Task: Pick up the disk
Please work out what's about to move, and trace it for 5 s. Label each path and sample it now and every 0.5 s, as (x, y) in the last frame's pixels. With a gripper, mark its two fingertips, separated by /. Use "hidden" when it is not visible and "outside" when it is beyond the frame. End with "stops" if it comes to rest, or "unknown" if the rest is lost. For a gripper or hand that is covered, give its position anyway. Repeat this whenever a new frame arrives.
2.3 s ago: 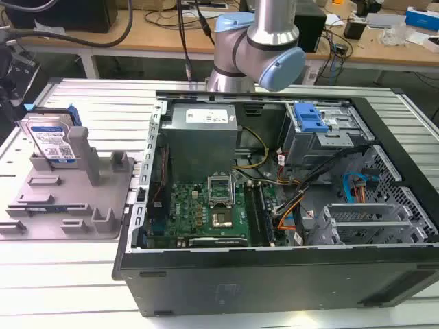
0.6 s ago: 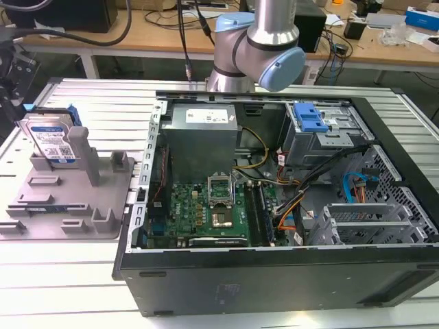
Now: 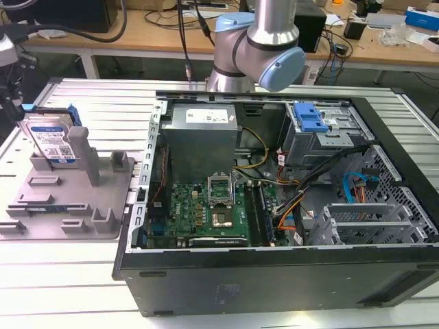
black robot gripper: (20, 125)/(30, 114) (19, 125)/(30, 114) (19, 125)/(30, 114) (19, 125)/(30, 113) (17, 124)/(31, 113) (15, 122)/(31, 113) (13, 121)/(32, 113) stops

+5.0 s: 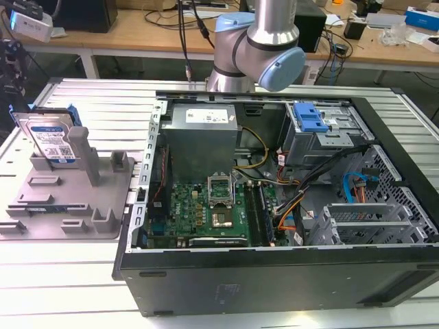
black robot gripper: (11, 121)/(29, 112) (11, 121)/(29, 112) (11, 121)/(28, 110) (13, 118)/(26, 104) (12, 112)/(25, 97) (9, 107)/(25, 91) (9, 106)/(24, 90) (7, 107)/(22, 91) (7, 109)/(22, 93) (10, 113)/(25, 97) (17, 117)/(30, 101)

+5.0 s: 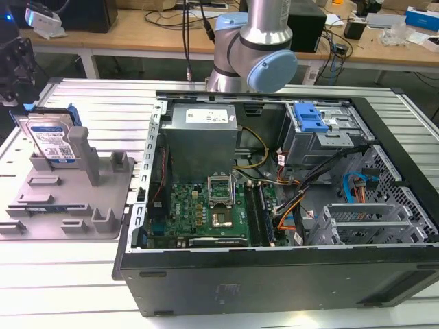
black robot gripper: (17, 117)/(30, 101) (23, 122)/(34, 106) (26, 126)/(37, 110) (27, 126)/(38, 111) (27, 127)/(38, 111) (29, 129)/(39, 113) (29, 130)/(39, 114) (30, 131)/(40, 114) (30, 131)/(40, 114) (31, 129)/(37, 118) (32, 129)/(36, 120)

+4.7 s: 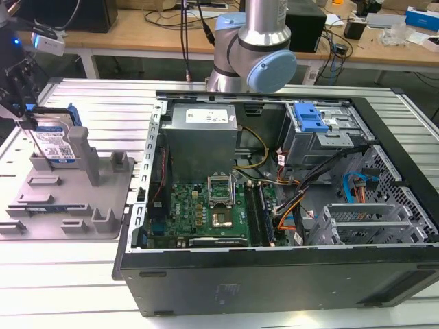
hard disk in blue caddy: (55, 138) (55, 138) (55, 138) (55, 138) (55, 138) (55, 138) (54, 137) (52, 132) (48, 122) (41, 108) (35, 94)
black robot gripper: (32, 129)/(36, 120) (32, 129)/(36, 120) (32, 129)/(36, 120) (32, 129)/(36, 120) (32, 129)/(36, 120) (32, 128)/(36, 120) (32, 127)/(36, 119) (29, 122)/(33, 113) (27, 119)/(31, 110) outside outside

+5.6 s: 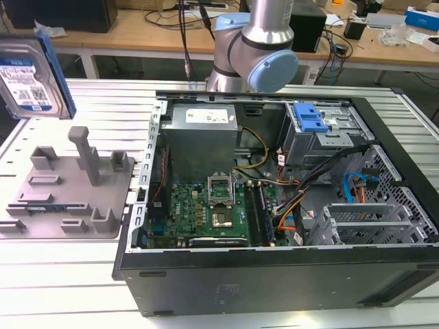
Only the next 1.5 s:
hard disk in blue caddy: (27, 77) (20, 62) (16, 52) (13, 47)

